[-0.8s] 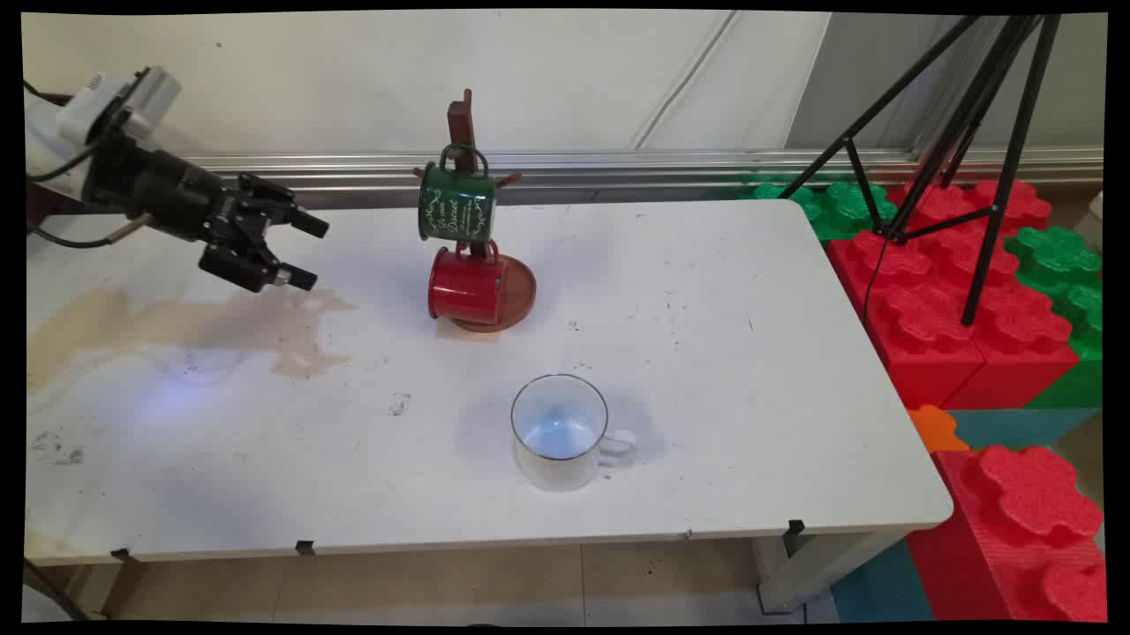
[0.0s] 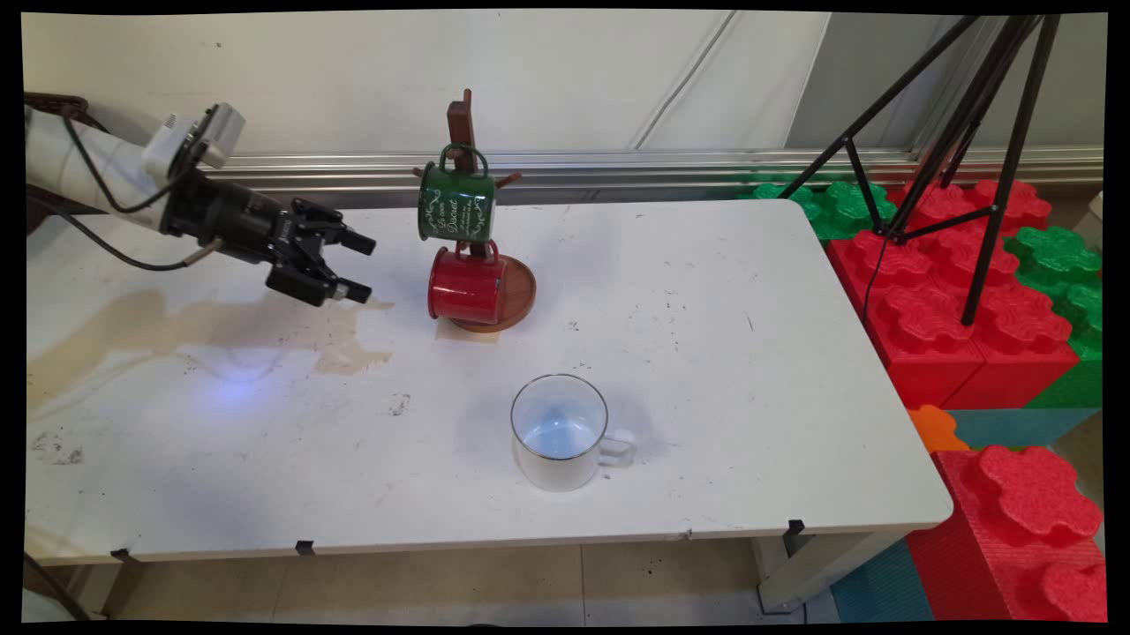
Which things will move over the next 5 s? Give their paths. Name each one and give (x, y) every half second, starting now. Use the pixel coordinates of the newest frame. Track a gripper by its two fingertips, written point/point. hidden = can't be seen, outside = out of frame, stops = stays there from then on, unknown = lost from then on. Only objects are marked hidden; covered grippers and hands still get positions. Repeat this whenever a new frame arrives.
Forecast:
black robot gripper: (373, 247)/(367, 295) (391, 259)/(391, 304) (406, 264)/(408, 307) (418, 267)/(421, 306) (431, 269)/(434, 305) (443, 271)/(446, 304) (452, 273)/(455, 303) (456, 275)/(460, 305) (462, 281)/(465, 304) (468, 291)/(470, 302) (467, 296)/(469, 306)

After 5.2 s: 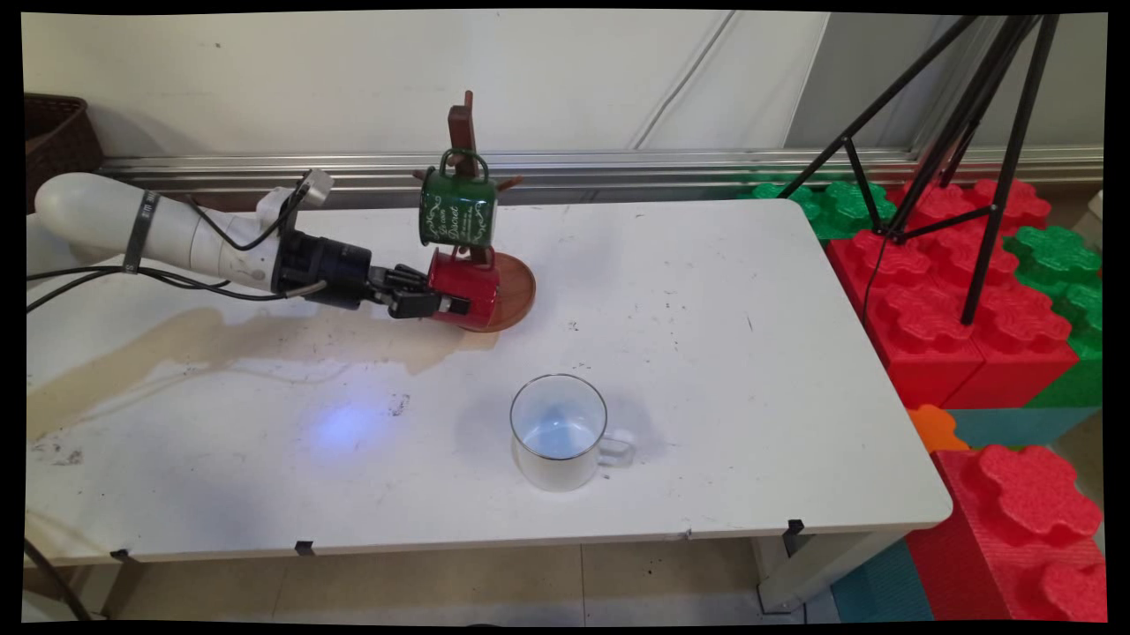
red mug: (464, 289) (464, 292) (461, 300) (452, 309) (418, 309) (380, 310) (340, 311) (309, 311) (288, 321) (279, 328) (274, 333)
black robot gripper: (466, 298)/(468, 309) (468, 300)/(469, 311) (466, 309)/(466, 319) (453, 318)/(452, 330) (422, 321)/(418, 333) (380, 328)/(376, 340) (337, 334)/(332, 346) (302, 337)/(297, 347) (278, 348)/(273, 357) (268, 357)/(263, 365) (264, 361)/(258, 370)

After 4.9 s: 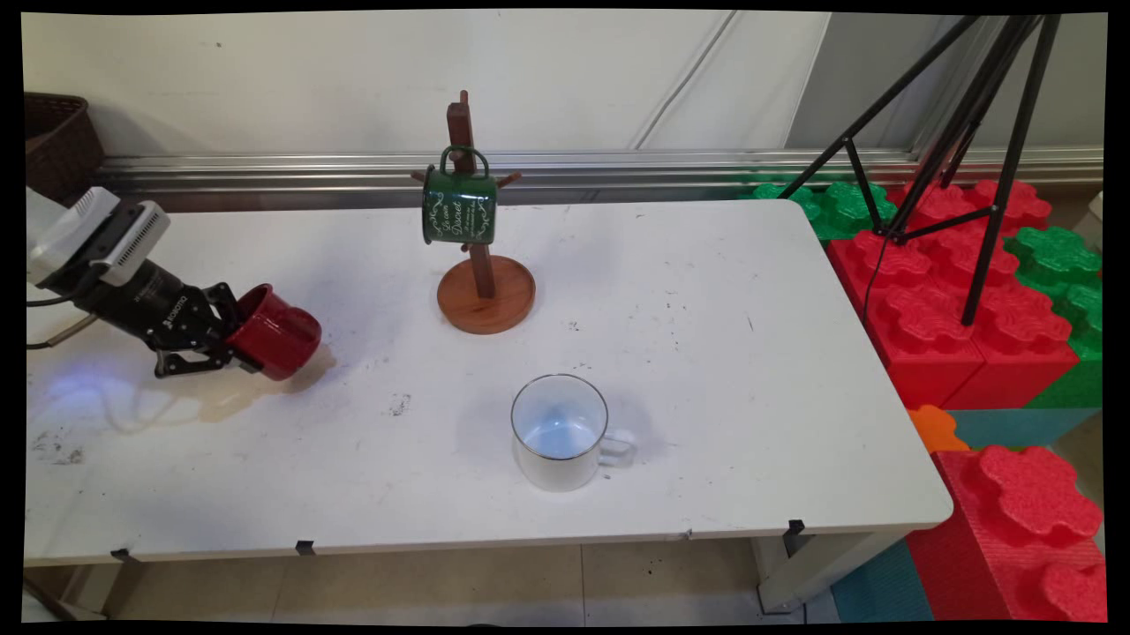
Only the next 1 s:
red mug: (274, 332) (277, 340) (279, 354)

